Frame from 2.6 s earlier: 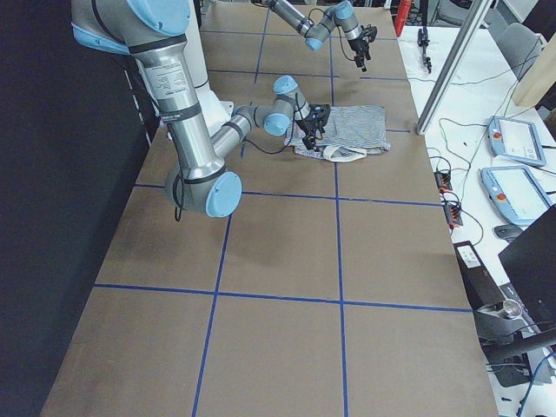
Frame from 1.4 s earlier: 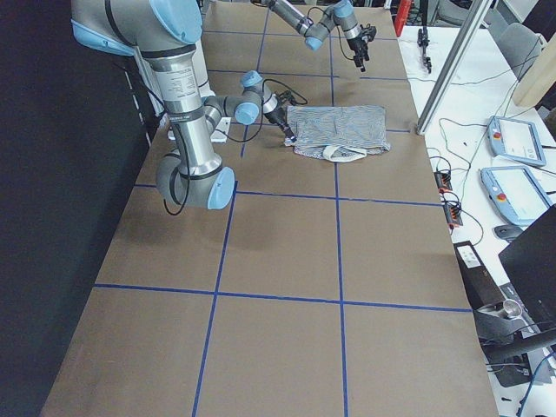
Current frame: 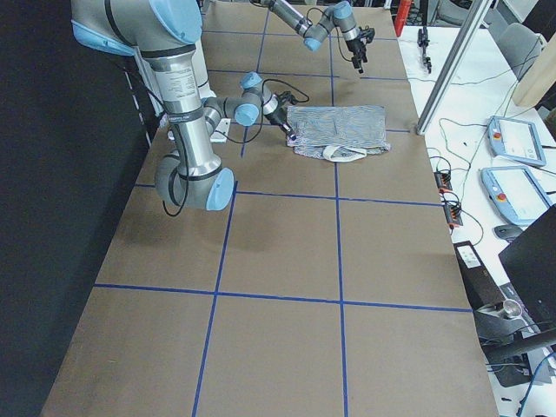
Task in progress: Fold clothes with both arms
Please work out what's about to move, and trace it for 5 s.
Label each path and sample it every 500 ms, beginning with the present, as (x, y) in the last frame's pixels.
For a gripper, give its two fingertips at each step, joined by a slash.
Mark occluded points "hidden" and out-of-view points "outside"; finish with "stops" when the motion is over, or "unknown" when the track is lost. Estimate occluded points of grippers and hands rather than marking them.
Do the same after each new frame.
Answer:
robot's left gripper: (365, 65)/(361, 75) (364, 66)/(360, 76) (364, 67)/(360, 77) (363, 68)/(359, 77) (359, 67)/(355, 75) (337, 75)/(334, 80) (300, 94)/(301, 99) (284, 108)/(286, 111) stops
robot's right gripper: (294, 140)/(295, 140) (291, 151)/(291, 151) (284, 155)/(284, 156) (286, 146)/(289, 154) (301, 132)/(306, 146) (305, 136)/(309, 153) stops

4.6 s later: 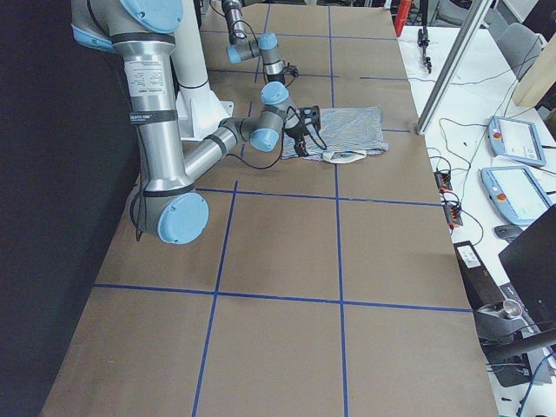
robot's right gripper: (306, 136)/(307, 156) (306, 137)/(307, 156) (306, 137)/(307, 156) (306, 137)/(307, 156) (307, 131)/(303, 150) (299, 116)/(291, 130) (298, 120)/(289, 132) (301, 127)/(291, 139) (303, 133)/(293, 143) (304, 137)/(295, 147) (303, 141)/(294, 150)

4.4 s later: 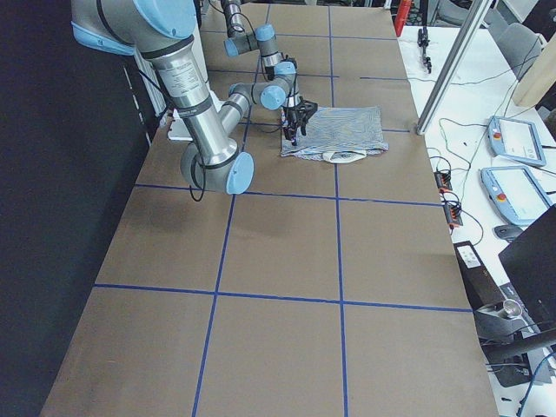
striped shirt: (335, 133) (335, 133) (335, 133) (335, 133) (334, 133) (331, 132) (317, 128) (302, 123) (305, 125) (311, 127) (313, 128)
robot's left gripper: (284, 107)/(284, 107) (284, 107)/(284, 107) (284, 107)/(284, 107) (284, 107)/(284, 107) (283, 107)/(284, 107) (282, 101)/(282, 101) (273, 76)/(273, 76) (268, 69)/(268, 69) (290, 74)/(290, 74) (317, 85)/(318, 85) (336, 95)/(336, 95)
robot's right gripper: (304, 136)/(295, 146) (303, 141)/(294, 150) (302, 143)/(293, 152) (300, 146)/(296, 151) (300, 147)/(299, 147) (300, 133)/(299, 134) (282, 111)/(281, 112) (274, 107)/(273, 108) (294, 113)/(293, 114) (314, 121)/(313, 122) (323, 130)/(322, 131)

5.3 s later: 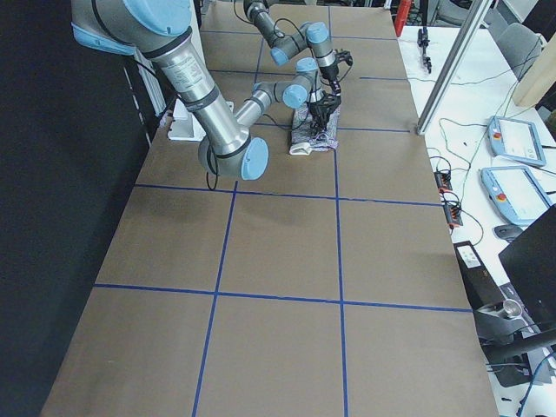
striped shirt: (314, 129) (314, 129) (315, 129) (318, 130) (325, 133) (332, 137) (336, 138) stops
robot's left gripper: (339, 100)/(339, 100) (340, 99)/(341, 102) (343, 80)/(341, 88) (343, 76)/(341, 84) (343, 76)/(341, 84) (342, 75)/(340, 83) (342, 75)/(340, 83) (339, 80)/(338, 87) (336, 99)/(338, 108) (339, 109)/(342, 120) (342, 110)/(345, 121)
robot's right gripper: (325, 135)/(325, 136) (332, 130)/(328, 136) (332, 114)/(326, 128) (312, 117)/(309, 129) (316, 128)/(314, 139) (342, 141)/(341, 151) (360, 142)/(360, 153) (374, 134)/(374, 147) (373, 133)/(373, 148) (371, 135)/(371, 150) (370, 137)/(370, 153)

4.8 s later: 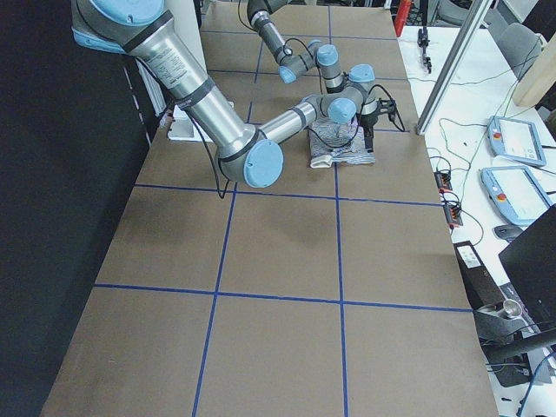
robot's left gripper: (341, 110)/(344, 121) (349, 108)/(352, 120) (359, 99)/(363, 111) (354, 91)/(355, 101) (346, 65)/(343, 74) (341, 23)/(333, 32) (329, 6)/(322, 15) (317, 2)/(312, 9) outside stops
robot's right gripper: (370, 136)/(370, 152) (370, 138)/(370, 154) (368, 139)/(368, 155) (356, 135)/(356, 152) (344, 129)/(344, 146) (342, 178)/(350, 199) (300, 243)/(306, 272) (283, 270)/(284, 301) (283, 273)/(284, 304) (282, 274)/(283, 306) (281, 276)/(281, 308)

